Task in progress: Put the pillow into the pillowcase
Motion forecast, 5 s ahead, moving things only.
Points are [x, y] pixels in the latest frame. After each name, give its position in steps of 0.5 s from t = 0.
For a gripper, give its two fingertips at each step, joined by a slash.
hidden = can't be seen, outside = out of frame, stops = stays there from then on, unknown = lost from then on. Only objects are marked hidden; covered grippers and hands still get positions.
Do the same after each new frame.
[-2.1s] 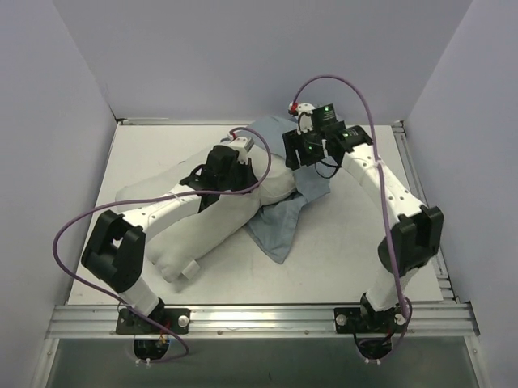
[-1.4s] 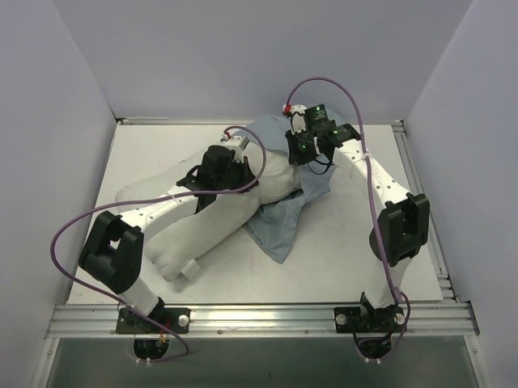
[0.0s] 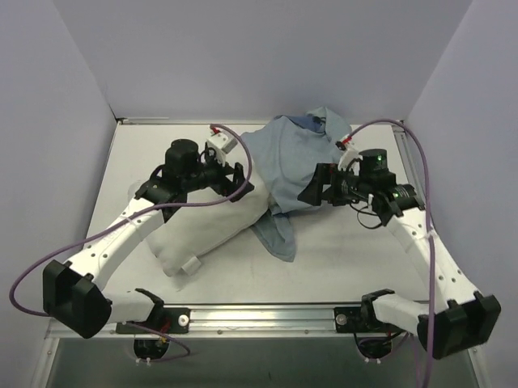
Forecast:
white pillow: [206, 202] [206, 202] [226, 202] [253, 205] [257, 218] [306, 227] [297, 215] [290, 212] [291, 202] [271, 204] [262, 204]
blue pillowcase: [295, 168] [295, 168] [308, 164] [326, 159] [322, 161] [206, 185] [173, 221] [168, 230] [188, 214] [167, 208] [158, 207]
robot's left gripper: [236, 172]/[254, 187] [238, 211]/[247, 231] [252, 211]/[252, 211] [281, 183]/[297, 189] [232, 191]/[237, 197] [289, 251]/[290, 263] [236, 182]/[251, 196] [227, 201]/[230, 203] [269, 180]/[269, 180] [289, 177]/[289, 178] [204, 170]/[218, 193]
robot's right gripper: [298, 197]/[319, 196] [282, 248]/[303, 248] [269, 246]/[271, 246] [294, 235]/[308, 234] [303, 217]/[325, 226] [300, 176]/[320, 177] [332, 191]/[359, 191] [338, 211]/[349, 217] [334, 200]/[335, 201] [313, 199]/[315, 201] [287, 211]/[303, 187]

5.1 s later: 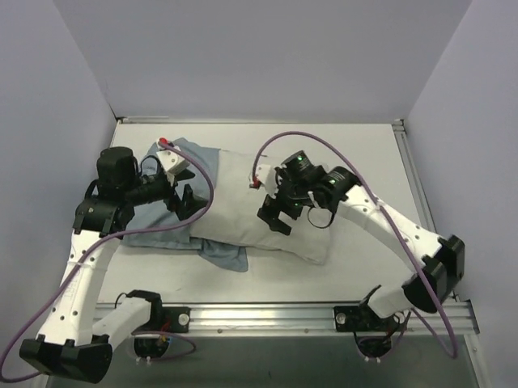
white pillow: [261, 204] [254, 196] [252, 196] [259, 208] [266, 219] [266, 237] [270, 233] [277, 217] [268, 230] [253, 259] [254, 259]
blue pillowcase: [158, 207] [155, 205] [155, 198] [158, 209] [160, 221] [162, 233] [162, 232] [174, 229] [169, 229] [161, 240] [158, 241]
robot's left gripper: [197, 177]/[211, 202] [217, 258]/[210, 287] [238, 252]/[232, 265] [295, 256]/[295, 256] [274, 236]/[272, 258] [248, 166]/[261, 185] [265, 201]/[265, 201] [260, 171]/[260, 171] [257, 190]/[257, 190] [246, 217]/[246, 217] [265, 184]/[259, 213]
robot's right gripper: [272, 229]/[282, 200] [263, 199]/[264, 197] [260, 194]/[261, 193] [261, 183]/[262, 182] [271, 240]/[272, 239] [280, 243]/[284, 233] [315, 151]/[326, 154] [301, 182]/[310, 190] [271, 202]/[272, 202] [331, 168]/[333, 169] [293, 198]/[294, 199]

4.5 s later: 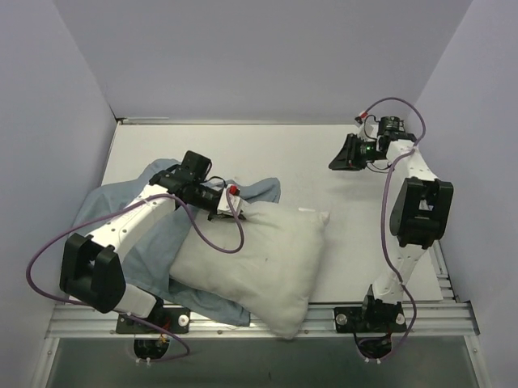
white pillow: [253, 260] [254, 259] [253, 259] [245, 246] [242, 200] [244, 204] [239, 204] [245, 212] [248, 213] [238, 201] [294, 226]
blue pillowcase: [161, 241] [158, 241] [158, 241] [158, 239] [166, 224] [167, 224] [165, 223] [177, 199] [190, 171] [196, 153] [205, 175]
robot's left gripper: [247, 218]/[247, 218] [271, 185]/[264, 214] [311, 222]/[314, 251] [300, 235]/[300, 235] [286, 158]/[286, 158] [283, 169]/[283, 169] [277, 166]/[277, 166] [275, 182]/[275, 182] [278, 201]/[279, 202] [243, 138]/[253, 149] [273, 205]/[275, 208]
robot's right gripper: [328, 167]/[331, 169] [294, 197]/[294, 199] [306, 188]/[311, 198] [326, 182]/[335, 195] [293, 209]/[306, 221] [283, 169]/[301, 181] [262, 167]/[273, 173] [309, 176]/[310, 177] [324, 164]/[325, 165] [341, 169]/[354, 188] [343, 194]/[355, 213]

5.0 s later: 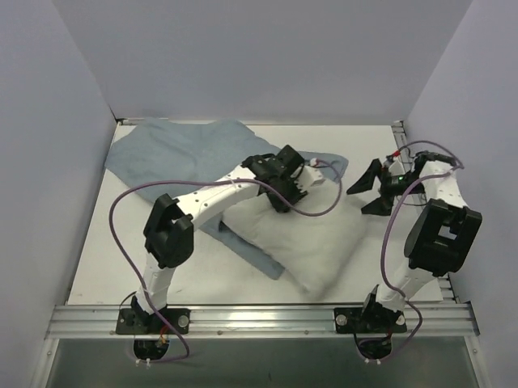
white pillow: [298, 228] [324, 227] [324, 227] [323, 227] [322, 227] [326, 226] [323, 228] [320, 234] [315, 230] [305, 219] [292, 202]
blue pillowcase: [206, 176] [222, 196] [222, 195] [222, 195] [224, 196] [233, 202] [227, 208] [229, 207] [225, 205] [216, 193] [207, 171]
robot's left gripper: [283, 205]/[286, 210] [263, 147]/[281, 164] [268, 166]/[282, 180] [274, 170]/[277, 173] [296, 172]/[296, 172] [317, 189]/[317, 189] [271, 176]/[283, 189] [261, 208]/[272, 223] [250, 219]/[259, 239] [260, 192]/[260, 192] [326, 202]/[326, 202]
robot's right gripper: [347, 192]/[359, 210] [357, 194]/[370, 213] [357, 196]/[370, 212] [361, 204]/[366, 210] [353, 202]/[355, 204] [348, 181]/[349, 183] [348, 185]/[357, 198] [364, 207]/[382, 224] [372, 223]/[389, 235] [358, 199]/[359, 201] [331, 180]/[332, 182]

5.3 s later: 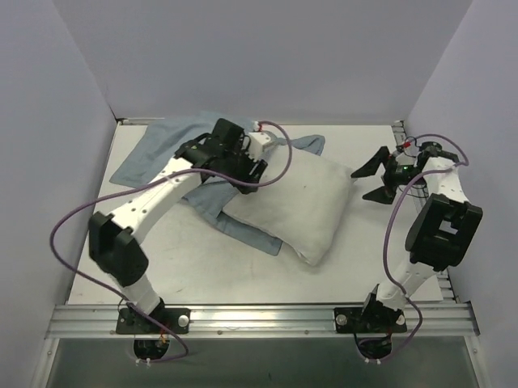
white pillow: [291, 200] [290, 198] [289, 194] [288, 195] [287, 206] [291, 209] [303, 207] [303, 207] [292, 215] [282, 217] [280, 205]
blue pillowcase: [208, 169] [208, 167] [210, 164] [206, 179] [187, 224] [209, 198] [222, 178] [219, 176] [216, 172] [224, 168] [219, 157]
robot's left gripper: [248, 179]/[259, 190] [227, 183]/[237, 198] [225, 176]/[225, 177] [296, 183]/[296, 183] [259, 208]/[259, 208] [281, 203]/[281, 203] [264, 173]/[269, 191] [287, 136]/[302, 152] [275, 143]/[282, 150] [307, 160]/[307, 160] [337, 167]/[337, 167]
robot's right gripper: [352, 175]/[363, 196] [331, 208]/[345, 228] [330, 199]/[337, 209] [308, 173]/[309, 179] [307, 197]/[310, 200] [305, 217]/[310, 220] [345, 199]/[357, 210] [349, 178]/[363, 196] [339, 201]/[343, 206] [326, 196]/[329, 200] [326, 176]/[329, 181]

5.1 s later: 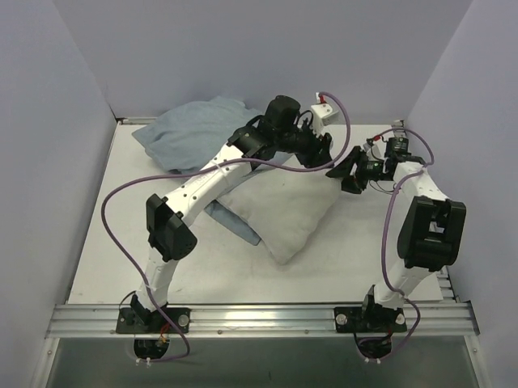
white pillow: [279, 201] [279, 201] [279, 201] [286, 194] [288, 193] [285, 192] [293, 202] [296, 204] [293, 198] [296, 188] [308, 175]
blue pillowcase: [217, 154] [223, 155] [223, 154] [206, 188] [210, 192] [240, 150] [222, 164] [220, 165] [216, 160] [217, 159] [226, 164]
robot's left gripper: [327, 155]/[333, 164] [227, 162]/[238, 175] [214, 185]/[221, 199] [276, 178]/[276, 178] [260, 199]/[260, 199] [274, 176]/[274, 176] [254, 188]/[258, 195] [276, 159]/[286, 178] [273, 154]/[279, 165] [265, 151]/[265, 151] [345, 131]/[345, 131]
robot's right gripper: [327, 175]/[333, 186] [341, 201]/[354, 221] [309, 208]/[319, 224] [306, 178]/[306, 180] [297, 196]/[298, 197] [301, 199]/[302, 200] [317, 214]/[335, 217] [332, 202]/[347, 218] [328, 196]/[338, 210] [316, 193]/[325, 207] [367, 124]/[367, 126]

